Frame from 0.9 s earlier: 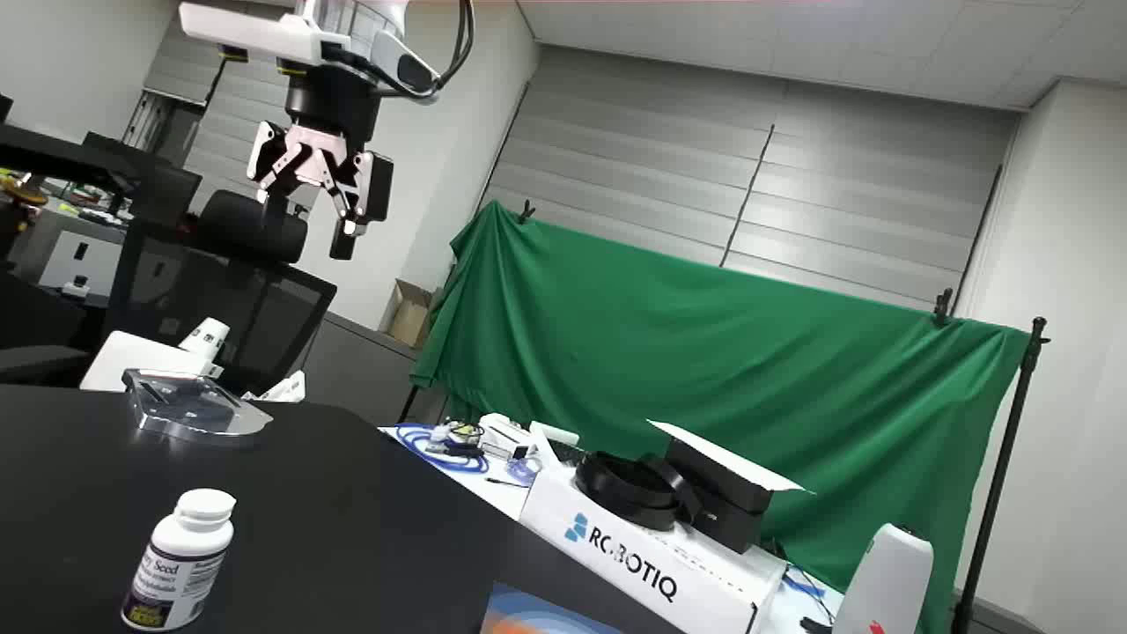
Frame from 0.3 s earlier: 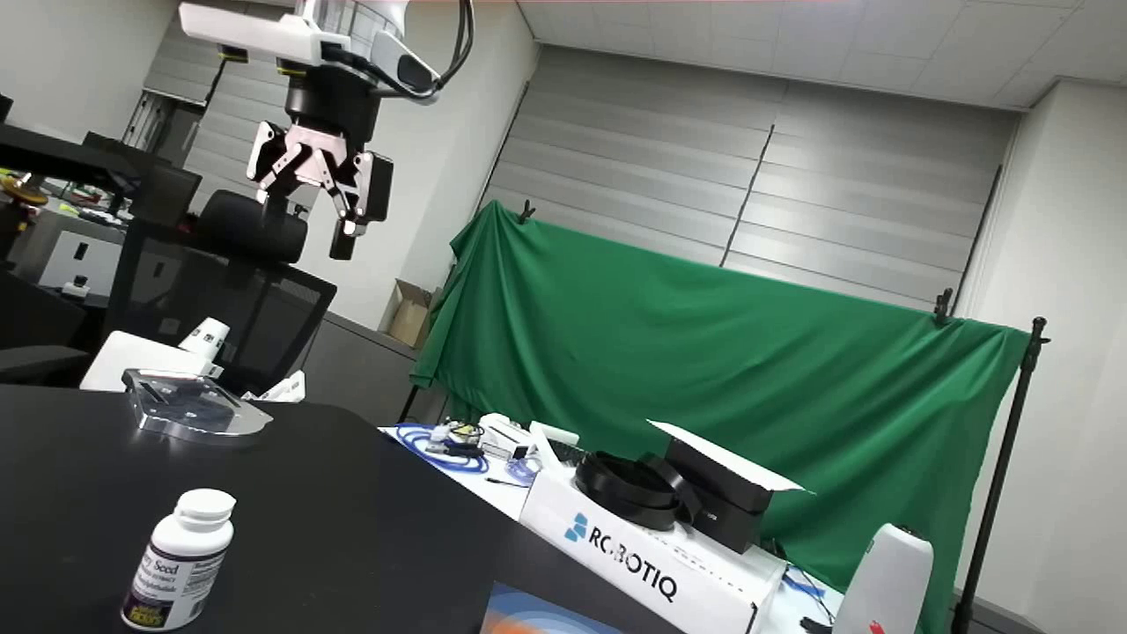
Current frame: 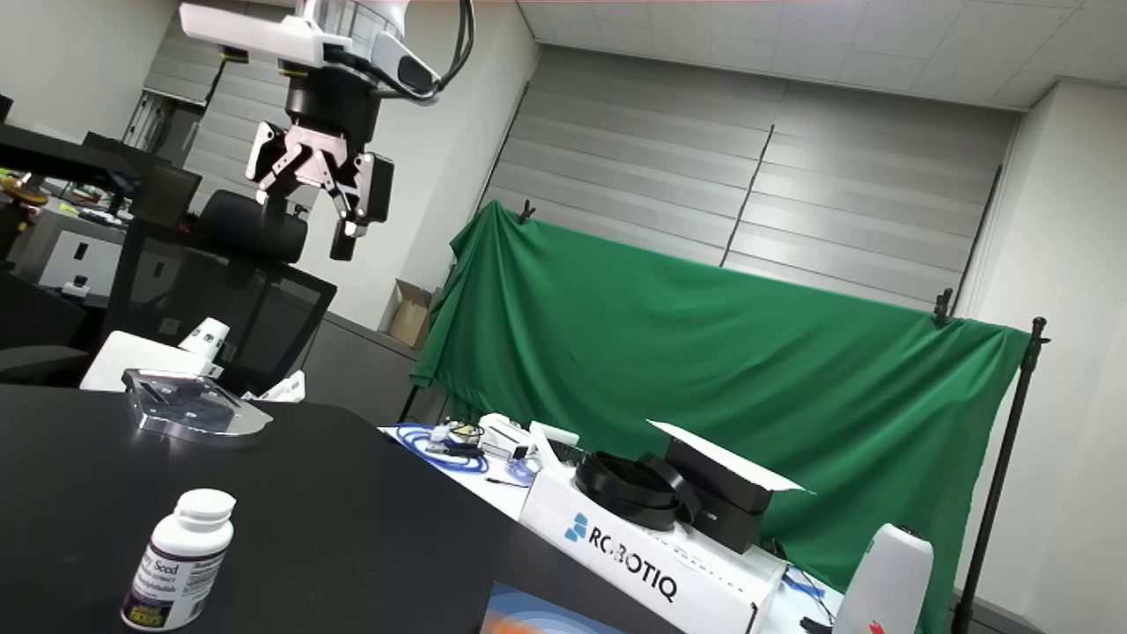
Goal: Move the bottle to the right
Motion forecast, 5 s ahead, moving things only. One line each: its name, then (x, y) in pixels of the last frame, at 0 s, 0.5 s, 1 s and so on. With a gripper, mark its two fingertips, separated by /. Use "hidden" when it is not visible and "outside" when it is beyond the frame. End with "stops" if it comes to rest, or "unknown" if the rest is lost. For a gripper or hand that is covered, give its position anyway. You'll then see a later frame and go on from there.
white supplement bottle: (180, 560) (180, 560) (180, 560) (180, 560) (180, 560) (180, 560) (185, 562) (196, 566) (207, 571) (314, 574) (447, 595)
gripper: (340, 257)/(274, 233) (377, 304)/(304, 275) (380, 382)/(308, 354) (332, 433)/(265, 402) (283, 464)/(218, 427) (235, 501)/(169, 458) (246, 516)/(177, 474) (247, 526)/(213, 504) (245, 528)/(219, 506) (354, 526)/(323, 508) (485, 547)/(450, 530)

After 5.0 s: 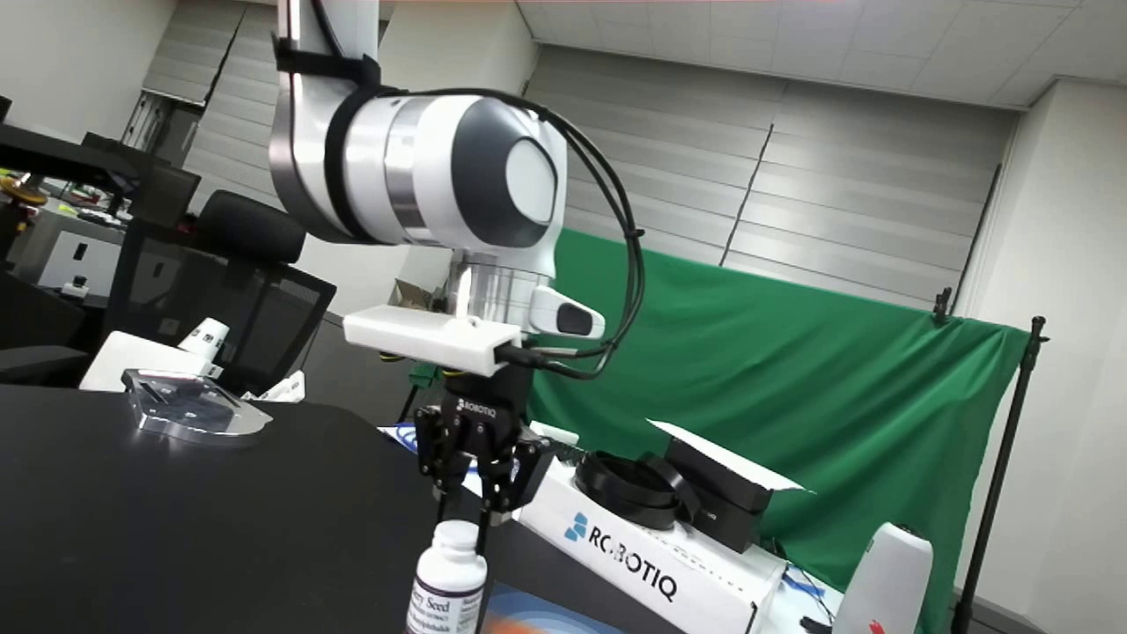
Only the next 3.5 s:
white supplement bottle: (447, 595) (533, 630) (595, 632) (623, 628) (616, 627) stops
gripper: (485, 547)/(450, 530) (572, 617)/(529, 594) outside/(602, 611) (666, 610)/(632, 585) (650, 615)/(622, 587) (658, 626)/(621, 588) (703, 551)/(639, 503) (710, 496)/(644, 455)

